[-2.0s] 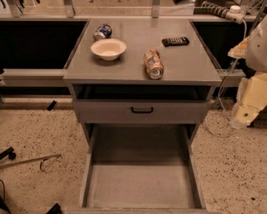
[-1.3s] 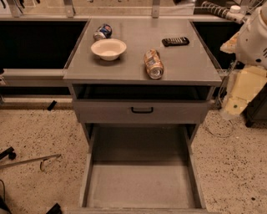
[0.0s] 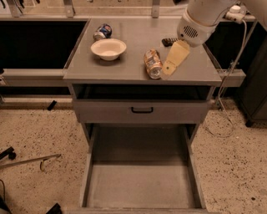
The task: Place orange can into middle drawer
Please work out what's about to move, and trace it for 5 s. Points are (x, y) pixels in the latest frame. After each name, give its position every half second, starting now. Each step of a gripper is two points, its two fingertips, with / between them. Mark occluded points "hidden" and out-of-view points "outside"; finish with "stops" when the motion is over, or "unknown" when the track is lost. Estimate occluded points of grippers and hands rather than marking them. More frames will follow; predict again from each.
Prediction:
robot gripper: (163, 78)/(185, 36) (159, 76)/(184, 36) (155, 73)/(185, 39) (151, 69)/(185, 42) (146, 64)/(186, 45) (142, 62)/(185, 48) (137, 59)/(184, 52) (136, 63)/(181, 55) (133, 66)/(179, 58) (131, 70)/(176, 61) (131, 74)/(175, 64)

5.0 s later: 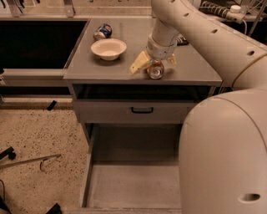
orange can: (154, 64) (154, 64) (154, 64) (156, 65) (159, 67) (173, 73) (187, 79) (185, 82) (182, 92) (179, 109) (176, 127)
robot gripper: (131, 74)/(175, 64) (136, 77)/(173, 68) (143, 76)/(169, 70) (148, 77)/(168, 70) (152, 79)/(171, 71) (167, 87)/(181, 76) (183, 96)/(190, 81) (181, 99)/(188, 84) (178, 108)/(184, 93) (175, 125)/(182, 111) (173, 142)/(179, 128)

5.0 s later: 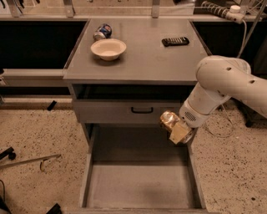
orange can: (176, 127) (172, 134) (161, 151) (158, 155) (155, 160) (149, 162) (143, 165) (142, 167) (141, 169) (142, 171) (141, 171)
robot gripper: (173, 142)/(179, 128) (169, 148)/(175, 135) (159, 165)/(164, 152) (157, 169)/(161, 157) (155, 174)/(159, 161) (147, 176)/(151, 164) (138, 177)/(141, 166) (137, 179)/(140, 168) (136, 180)/(140, 170) stops

